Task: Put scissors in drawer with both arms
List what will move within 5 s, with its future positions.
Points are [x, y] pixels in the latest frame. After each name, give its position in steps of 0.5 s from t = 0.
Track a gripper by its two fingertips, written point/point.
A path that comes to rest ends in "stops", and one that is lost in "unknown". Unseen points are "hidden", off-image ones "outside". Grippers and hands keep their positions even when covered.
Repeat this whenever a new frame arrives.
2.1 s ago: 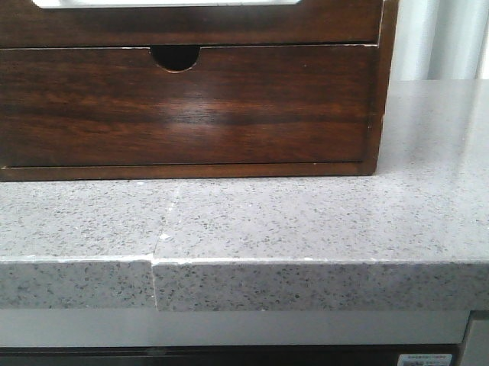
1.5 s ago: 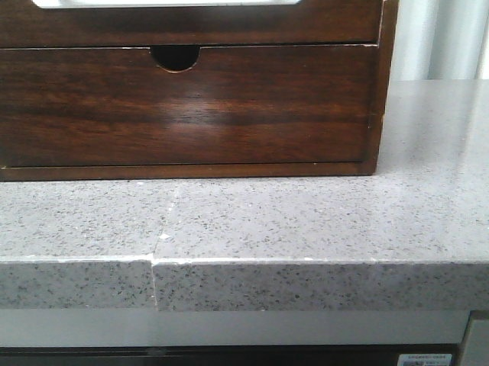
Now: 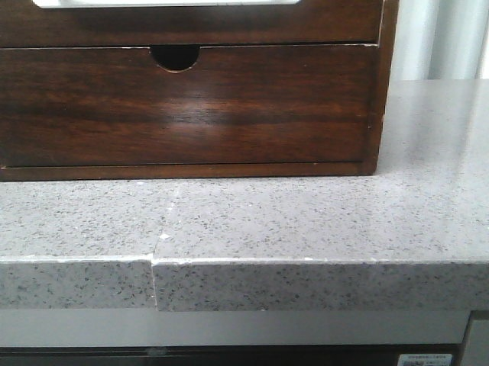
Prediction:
dark wooden drawer with white panel: [189, 21] [189, 21] [189, 21] [189, 21] [189, 21] [189, 21] [189, 21] [189, 21] [189, 21] [205, 26] [216, 31]
left gripper: outside outside outside outside outside outside outside [81, 15]/[65, 2] [83, 6]/[76, 0] [42, 11]/[37, 2] outside

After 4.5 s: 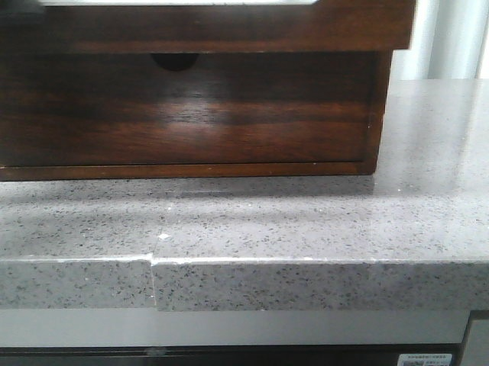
dark wooden drawer with white panel: [205, 26] [216, 31] [227, 36] stops

